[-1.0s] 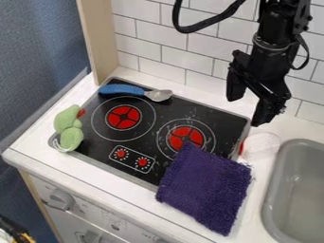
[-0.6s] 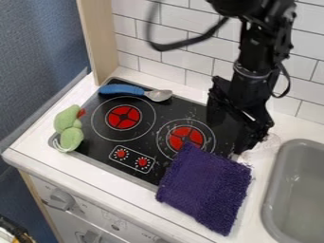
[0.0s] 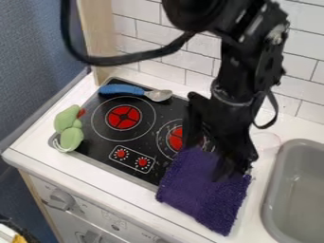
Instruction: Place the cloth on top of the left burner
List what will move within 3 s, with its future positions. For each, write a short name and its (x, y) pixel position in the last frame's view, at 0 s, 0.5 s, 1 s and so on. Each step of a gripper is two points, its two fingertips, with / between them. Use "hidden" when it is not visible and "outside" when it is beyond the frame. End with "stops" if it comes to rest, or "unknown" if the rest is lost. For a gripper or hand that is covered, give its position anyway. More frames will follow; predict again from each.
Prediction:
purple cloth: (205, 188) (205, 188) (205, 187) (190, 168) (184, 147) (178, 126) (174, 114)
black robot gripper: (187, 148)/(215, 181) (189, 166)/(217, 199) (190, 170)/(215, 201) (173, 153)/(198, 180) (169, 133)/(193, 157) (166, 113)/(188, 134) (164, 101)/(185, 120)

